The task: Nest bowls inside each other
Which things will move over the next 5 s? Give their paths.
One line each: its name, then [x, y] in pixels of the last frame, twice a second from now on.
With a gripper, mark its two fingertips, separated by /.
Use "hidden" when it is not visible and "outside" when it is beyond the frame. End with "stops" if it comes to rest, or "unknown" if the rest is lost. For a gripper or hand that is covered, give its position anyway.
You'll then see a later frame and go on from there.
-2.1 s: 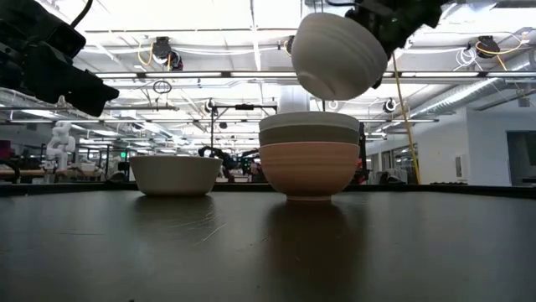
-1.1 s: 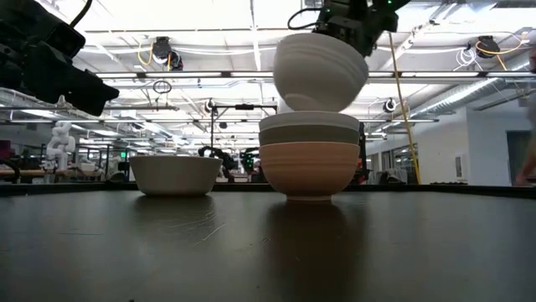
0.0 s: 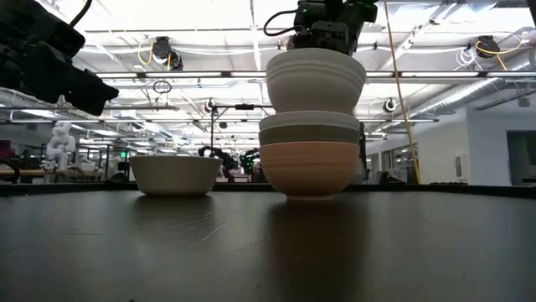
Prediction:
white ribbed bowl: [316, 87] [309, 112] [307, 119] [305, 126] [303, 131] [304, 128] [305, 125] [306, 123] [306, 123] [303, 127] [303, 128]
white ribbed bowl: [309, 143] [309, 143] [307, 143] [305, 142] [303, 141] [304, 139] [305, 136] [306, 134] [306, 133] [303, 137] [303, 138]
right gripper: [322, 86]/[324, 91] [315, 108]/[317, 112] [317, 113]/[320, 117] [319, 118]/[322, 122] [320, 123]/[323, 126] [318, 123]/[320, 126] [315, 123]/[317, 126] [313, 124]/[315, 127] [308, 125]/[312, 128] [301, 114]/[314, 116] [299, 78]/[332, 71]

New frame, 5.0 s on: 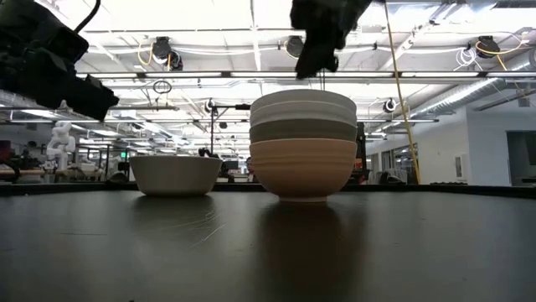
left gripper: [118, 102]/[118, 98] [118, 97]/[118, 94] [117, 92]/[117, 89] [117, 92]/[117, 88] [118, 89]/[118, 86] [120, 86]/[119, 82] [129, 70]/[124, 62] [138, 54]/[130, 42] [155, 66]/[150, 55] [173, 86]/[175, 76] [179, 106]/[183, 97]
right gripper: [299, 78]/[332, 71] [340, 79]/[359, 70] [381, 80]/[386, 69] [410, 59]/[420, 43] [418, 74]/[429, 62] [417, 87]/[429, 77] [416, 89]/[428, 78] [415, 90]/[426, 79] stops

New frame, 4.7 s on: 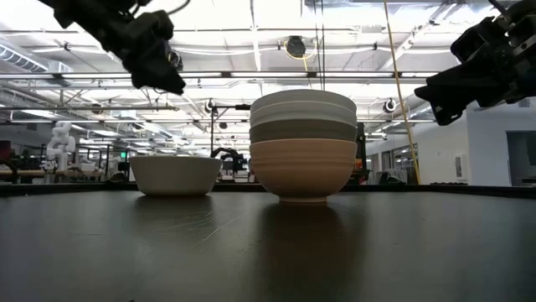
smooth beige bowl: [176, 175] [176, 175] [176, 175] [176, 175] [176, 175] [176, 175] [176, 175] [178, 172] [185, 165] [198, 138] [200, 97]
left gripper: [181, 94]/[185, 85] [178, 114]/[181, 106] [174, 135]/[177, 127] [170, 150]/[172, 143] [163, 156]/[168, 152] [158, 164]/[164, 160] [161, 170]/[166, 166] [170, 167]/[172, 164] [183, 155]/[185, 152] [194, 121]/[195, 117] [190, 80]/[191, 76]
right gripper: [414, 91]/[425, 80] [414, 94]/[425, 83] [414, 97]/[425, 86] [414, 99]/[425, 88] [414, 100]/[425, 88] [414, 102]/[425, 90] [414, 107]/[425, 96] stops

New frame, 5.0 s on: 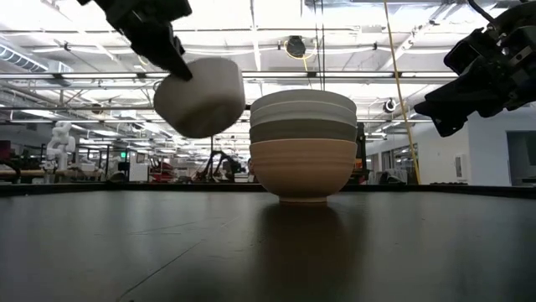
white ribbed bowl: [303, 128] [303, 128] [303, 128] [303, 128] [303, 128] [303, 128] [303, 128] [303, 128] [303, 127] [298, 125] [281, 129]
smooth beige bowl: [200, 97] [194, 89] [189, 81] [193, 64] [198, 48] [216, 40] [255, 37] [285, 49] [293, 58] [293, 75] [279, 92]
pink ribbed bowl: [303, 169] [303, 169] [303, 169] [303, 169] [303, 169] [303, 169] [303, 169] [303, 169] [303, 169] [299, 167] [282, 168]
olive green bowl: [303, 153] [303, 153] [303, 153] [303, 153] [303, 153] [303, 153] [303, 153] [303, 153] [303, 153] [299, 150] [281, 153]
white ribbed bowl: [303, 138] [303, 138] [303, 138] [303, 138] [303, 138] [303, 138] [303, 138] [303, 138] [303, 138] [298, 136] [281, 139]
left gripper: [190, 80]/[191, 76] [180, 70]/[180, 68] [170, 61]/[169, 59] [170, 42]/[168, 43] [171, 21]/[170, 24] [188, 7]/[186, 11] [231, 3]/[228, 8] [266, 23]/[262, 24] [275, 37]/[273, 37] [277, 61]/[277, 59] [264, 82]/[265, 79]

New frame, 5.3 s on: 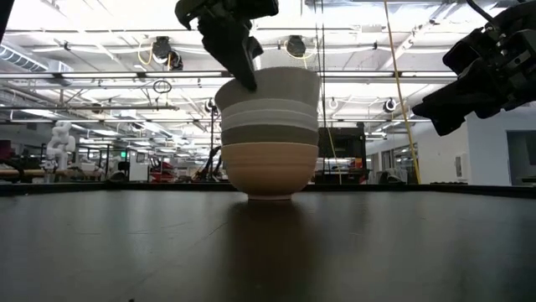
white ribbed bowl: [270, 133] [246, 133] [233, 129] [232, 126] [239, 125] [245, 125] [245, 127] [244, 132] stops
smooth beige bowl: [269, 100] [245, 101] [233, 94] [232, 86] [239, 86] [245, 88] [244, 91] [243, 96] stops
pink ribbed bowl: [270, 170] [245, 170] [232, 169] [231, 168] [239, 168] [245, 169] stops
olive green bowl: [270, 155] [245, 155] [233, 153] [232, 151] [239, 151] [245, 151] [244, 152] stops
white ribbed bowl: [270, 143] [246, 142] [233, 138] [232, 136] [239, 136] [245, 136] [245, 138] [244, 142] stops
left gripper: [255, 91]/[256, 87] [230, 92]/[233, 89] [213, 83]/[216, 81] [211, 72]/[215, 71] [220, 73]/[223, 72] [225, 76]/[229, 75] [223, 80]/[232, 79] [227, 62]/[238, 59] [231, 19]/[234, 15] [217, 15]/[218, 8] [203, 24]/[198, 8]
right gripper: [412, 110]/[423, 99] [410, 110]/[422, 99] [410, 111]/[421, 100] [410, 111]/[421, 100] [410, 111]/[421, 100] [410, 111]/[421, 100] [410, 111]/[421, 100] [410, 112]/[421, 101] [411, 112]/[421, 101] [411, 115]/[421, 105] [411, 120]/[421, 111]

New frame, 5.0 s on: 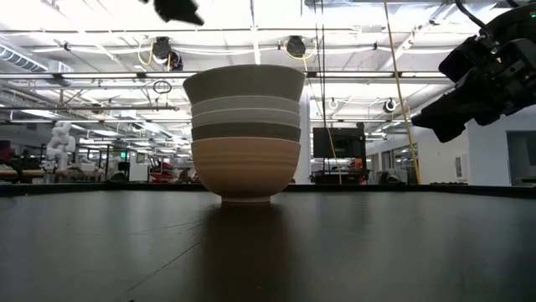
left gripper: [203, 24]/[198, 8] [167, 59]/[157, 43] [160, 33]/[140, 10] [146, 58]/[128, 38] [138, 86]/[122, 69] [137, 105]/[117, 85] [137, 123]/[111, 102] stops
right gripper: [411, 120]/[421, 111] [410, 116]/[420, 105] [408, 112]/[418, 102] [409, 114]/[419, 103] [409, 116]/[419, 104] [408, 115]/[418, 104] [408, 115]/[418, 104] [378, 93]/[387, 82] [349, 71]/[356, 60] [319, 49]/[325, 38] [292, 65]/[298, 55]

